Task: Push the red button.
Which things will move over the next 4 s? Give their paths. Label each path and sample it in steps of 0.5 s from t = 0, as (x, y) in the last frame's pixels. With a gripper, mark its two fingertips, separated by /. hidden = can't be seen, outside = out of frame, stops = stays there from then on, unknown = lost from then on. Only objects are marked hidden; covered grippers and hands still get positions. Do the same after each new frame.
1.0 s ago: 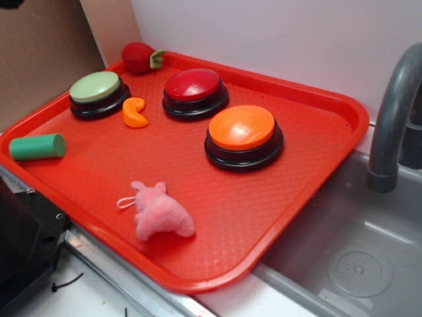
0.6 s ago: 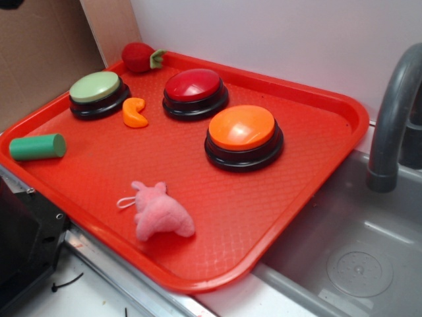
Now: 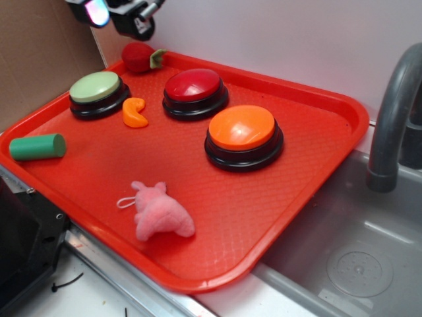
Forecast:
robot's right gripper: (105, 30)/(142, 39) (157, 60)/(187, 73) (181, 75)/(209, 92) (164, 66)/(190, 84) (138, 46)/(167, 62) (124, 36)/(154, 50) (105, 31)/(137, 44) (93, 24)/(126, 36) (89, 22)/(123, 36)

